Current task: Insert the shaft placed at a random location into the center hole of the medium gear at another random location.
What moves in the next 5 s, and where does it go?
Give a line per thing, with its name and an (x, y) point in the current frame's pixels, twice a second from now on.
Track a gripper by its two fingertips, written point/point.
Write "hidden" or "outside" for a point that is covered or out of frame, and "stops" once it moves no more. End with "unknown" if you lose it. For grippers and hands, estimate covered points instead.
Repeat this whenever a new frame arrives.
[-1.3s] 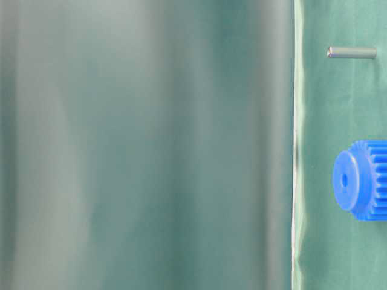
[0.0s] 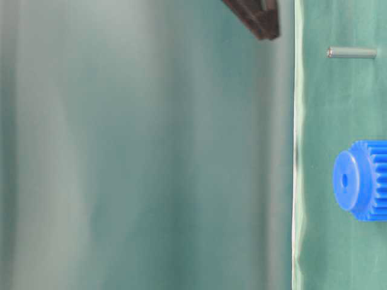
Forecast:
silver metal shaft: (352, 53) (352, 53) (352, 53) (351, 53) (321, 60) (292, 68) (291, 139) (294, 165) (307, 180) (322, 180) (311, 181)
black robot gripper: (273, 37)/(262, 37) (333, 56)/(316, 51) (332, 58)/(324, 56) (330, 58)/(325, 57) (301, 66)/(296, 64) (271, 73)/(267, 72) (269, 144)/(266, 143) (272, 171)/(269, 169) (284, 188)/(281, 187) (300, 191)/(297, 189) (289, 190)/(286, 188)

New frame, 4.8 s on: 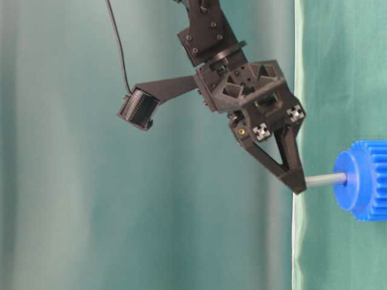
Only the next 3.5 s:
silver metal shaft: (322, 180) (295, 181) (319, 182) (341, 181) (358, 181) stops
black robot gripper: (300, 190)/(297, 188) (273, 190)/(270, 188) (296, 192)/(293, 190) (321, 190)/(318, 189) (340, 188)/(337, 186) (341, 187)/(336, 185) (287, 190)/(273, 180) (270, 172)/(254, 159)

